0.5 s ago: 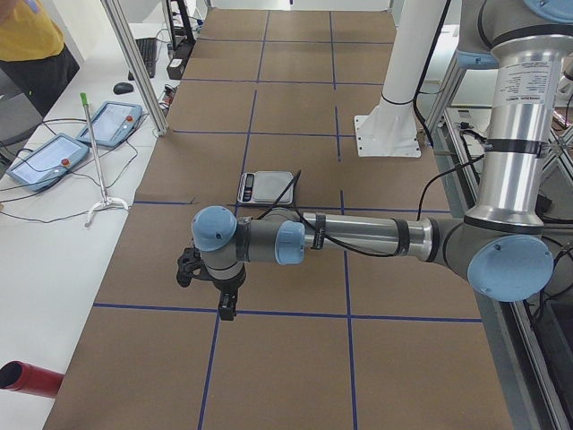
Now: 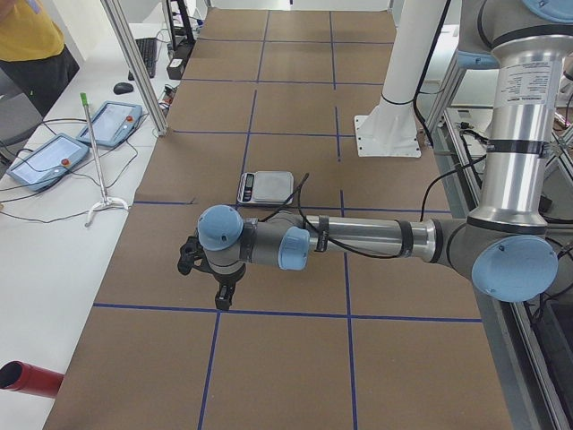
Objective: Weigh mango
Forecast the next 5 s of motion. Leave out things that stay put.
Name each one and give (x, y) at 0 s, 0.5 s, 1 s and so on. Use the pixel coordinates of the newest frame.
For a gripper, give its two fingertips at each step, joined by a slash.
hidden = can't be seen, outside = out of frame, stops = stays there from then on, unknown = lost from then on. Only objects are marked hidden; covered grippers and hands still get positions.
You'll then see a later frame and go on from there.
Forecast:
yellow mango: hidden hidden (295, 236) (295, 236) (295, 236) (295, 236) (295, 236) (292, 227) (283, 206) (263, 186) (263, 183)
black robot gripper: (222, 310)/(227, 296) (235, 284)/(240, 271) (248, 258)/(252, 245) (262, 246)/(265, 234) (277, 247)/(280, 234) (288, 248)/(290, 235) (292, 249)/(294, 235) (291, 240)/(294, 227) (285, 219)/(286, 206) (267, 197)/(268, 186) (267, 193)/(267, 182)

